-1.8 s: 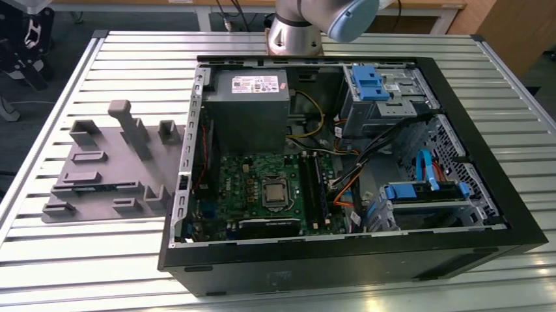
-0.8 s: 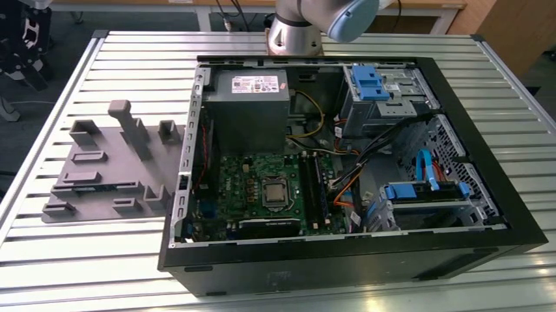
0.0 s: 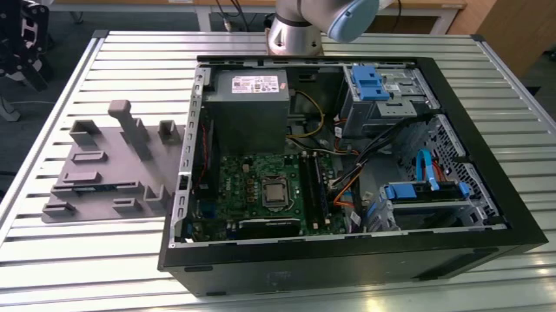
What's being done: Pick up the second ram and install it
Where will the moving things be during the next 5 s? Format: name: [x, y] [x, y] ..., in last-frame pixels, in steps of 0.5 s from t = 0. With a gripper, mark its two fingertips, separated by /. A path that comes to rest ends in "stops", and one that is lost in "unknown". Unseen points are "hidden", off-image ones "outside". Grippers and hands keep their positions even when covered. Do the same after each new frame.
gripper: [44, 93]/[44, 93] [44, 93]/[44, 93] [44, 94]/[44, 94] [44, 94]/[44, 94] [44, 95]/[44, 95] [44, 95]/[44, 95] [44, 95]/[44, 96] [46, 94]/[43, 98] [50, 91]/[40, 105] [50, 96]/[39, 112] [51, 102]/[39, 118]

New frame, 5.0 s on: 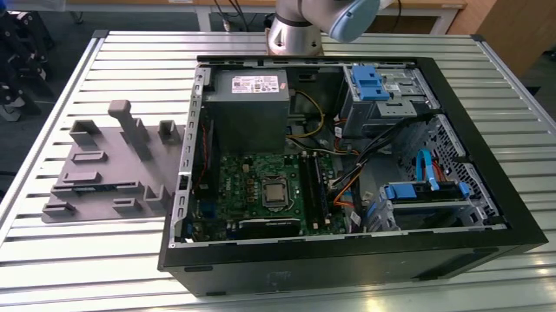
gripper: [51, 102]/[39, 118] [51, 104]/[40, 121] [52, 105]/[41, 122] [57, 109]/[46, 126] stops

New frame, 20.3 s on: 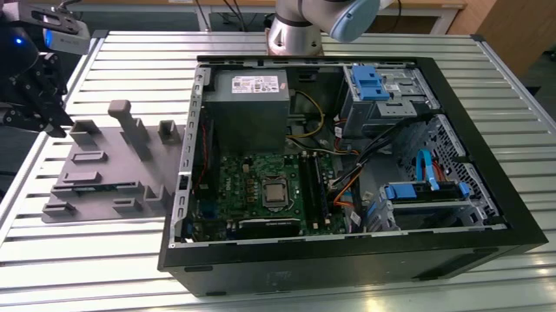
gripper: [69, 128]/[63, 139] [70, 130]/[64, 141] [71, 132]/[65, 143] [71, 132]/[65, 143] [71, 133]/[65, 144] [71, 135]/[65, 145] [72, 136]/[66, 147] [72, 137]/[67, 148] [73, 139]/[67, 150] [74, 141]/[69, 152] [79, 146]/[72, 160]

